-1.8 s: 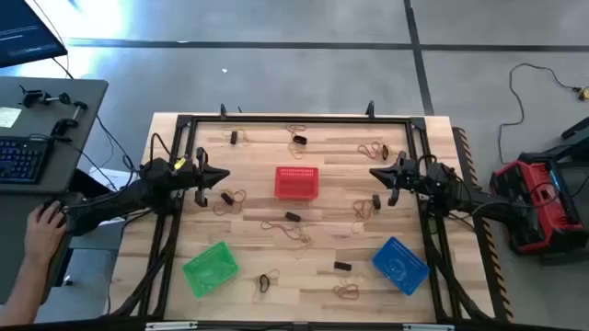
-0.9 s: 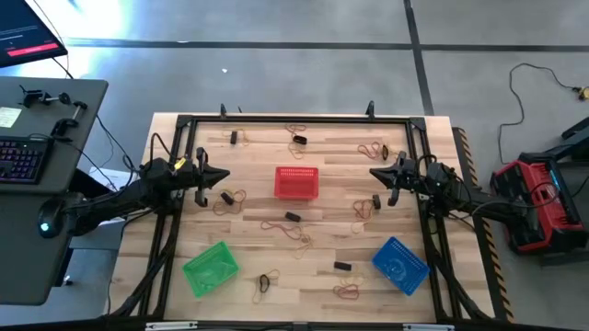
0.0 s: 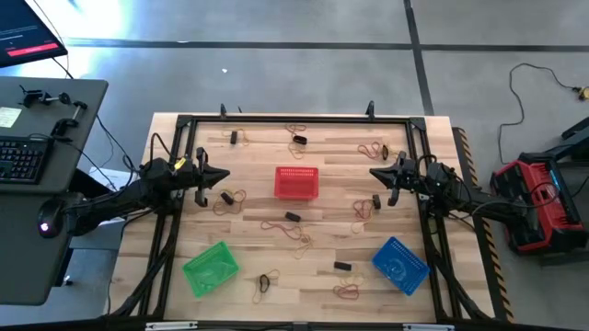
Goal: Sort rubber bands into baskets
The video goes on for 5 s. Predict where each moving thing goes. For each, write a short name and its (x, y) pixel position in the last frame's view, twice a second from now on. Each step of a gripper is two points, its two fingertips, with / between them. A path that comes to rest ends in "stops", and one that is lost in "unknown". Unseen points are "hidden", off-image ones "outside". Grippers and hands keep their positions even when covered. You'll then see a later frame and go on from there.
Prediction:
robot's left gripper: (230, 173)/(230, 173) (230, 173)/(230, 173) (230, 173)/(230, 173) (230, 173)/(230, 173) (230, 172)/(230, 172) (235, 180)/(235, 180) (241, 176)/(241, 176) (248, 179)/(248, 179) (252, 194)/(252, 194) (248, 204)/(248, 204) (243, 207)/(243, 209)

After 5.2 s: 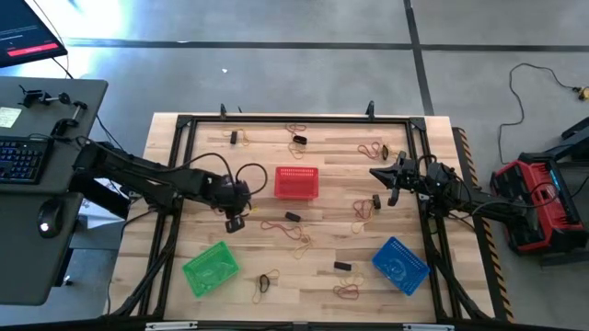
robot's left gripper: (242, 207)/(243, 209) (235, 205)/(235, 206) (241, 207)/(242, 210) (238, 209)/(240, 212) (238, 207)/(240, 210) (239, 208)/(239, 208) (244, 204)/(244, 204) (247, 196)/(247, 196) (246, 196)/(247, 200) (240, 193)/(241, 197) (239, 198)/(239, 202)

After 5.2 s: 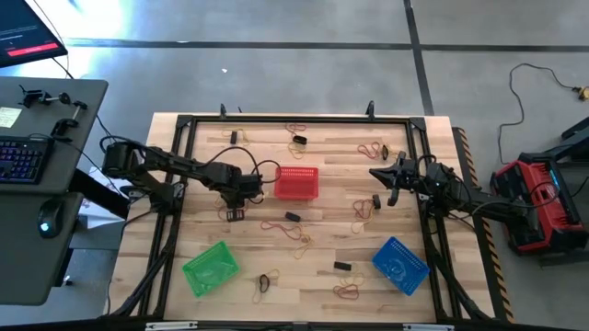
yellow rubber band: hidden hidden hidden hidden hidden hidden (260, 173) (277, 181) (298, 192) (323, 204) (331, 206)
robot's left gripper: (239, 197)/(239, 201) (239, 201)/(239, 201) (245, 193)/(245, 193) (248, 181)/(248, 181) (250, 177)/(250, 177) (251, 177)/(251, 177) (256, 175)/(256, 175) (273, 173)/(273, 173) (298, 188)/(298, 188) (324, 203)/(324, 203) (334, 205)/(334, 205)
robot's right gripper: (370, 171)/(370, 171) (370, 171)/(370, 171) (370, 171)/(370, 171) (370, 171)/(370, 171) (371, 170)/(371, 170) (372, 170)/(372, 170) (372, 170)/(372, 170) (372, 171)/(372, 171) (367, 181)/(367, 176) (365, 188)/(365, 182) (361, 200)/(361, 189)

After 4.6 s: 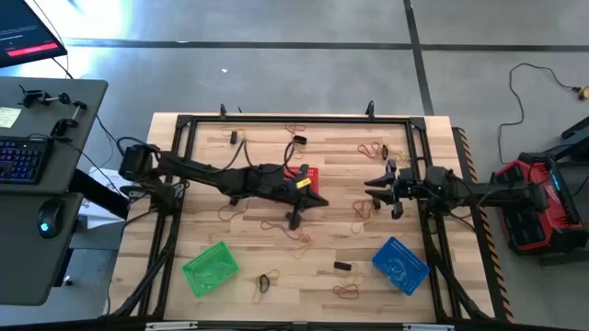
robot's left gripper: (329, 204)/(329, 204) (335, 205)/(335, 205) (336, 203)/(336, 203) (336, 204)/(336, 204) (335, 204)/(335, 204) (334, 202)/(333, 211) (333, 208)/(331, 223) (328, 212)/(326, 227) (329, 215)/(326, 230) stops
robot's right gripper: (365, 191)/(365, 185) (360, 202)/(359, 189) (351, 208)/(351, 194) (325, 209)/(329, 195) (326, 204)/(327, 201) (328, 205)/(328, 205) (340, 210)/(340, 210) (362, 231)/(362, 231) (394, 247)/(394, 247) (398, 257)/(398, 257) (397, 264)/(397, 264)

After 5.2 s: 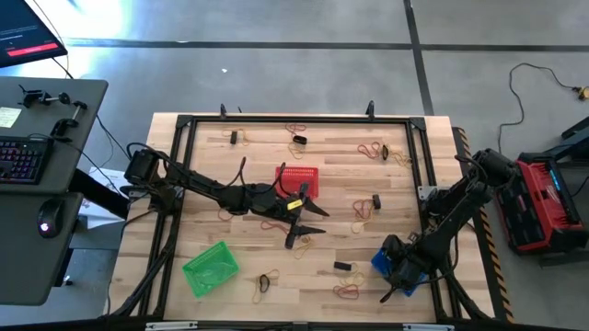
robot's left gripper: (329, 217)/(326, 232) (329, 215)/(326, 229) (319, 208)/(317, 223) (315, 212)/(314, 216) (305, 212)/(305, 212) (300, 216)/(300, 216) (303, 206)/(303, 206) (305, 197)/(305, 197) stops
robot's right gripper: (396, 265)/(396, 264) (393, 270)/(398, 262) (398, 259)/(401, 253) (382, 239)/(382, 238) (354, 217)/(354, 217) (337, 207)/(337, 207) (350, 167)/(350, 167) (370, 154)/(370, 154) (379, 158)/(385, 156) stops

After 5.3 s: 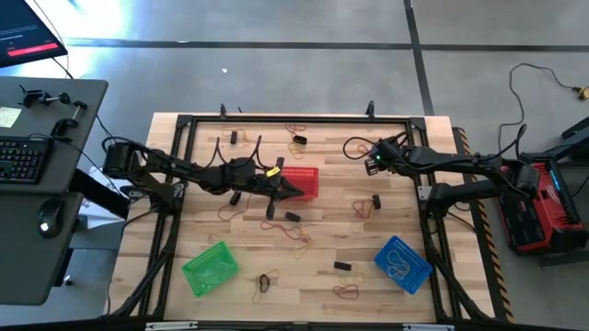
black rubber band loop: hidden hidden hidden hidden (360, 159) (335, 173) (323, 192) (322, 194) (321, 197) stops
robot's left gripper: (304, 194)/(304, 194) (303, 197)/(303, 197) (303, 197)/(303, 197) (304, 194)/(304, 194) (305, 194)/(305, 194) (304, 185)/(304, 187) (308, 190)/(308, 199) (312, 189)/(313, 201) (320, 194)/(321, 205) (322, 196)/(322, 201) (321, 201)/(321, 201)
robot's right gripper: (380, 159)/(387, 157) (383, 155)/(390, 154) (383, 155)/(387, 154) (381, 156)/(381, 155) (365, 164)/(365, 164) (341, 177)/(341, 177) (329, 194)/(329, 194) (327, 199)/(327, 199) stops

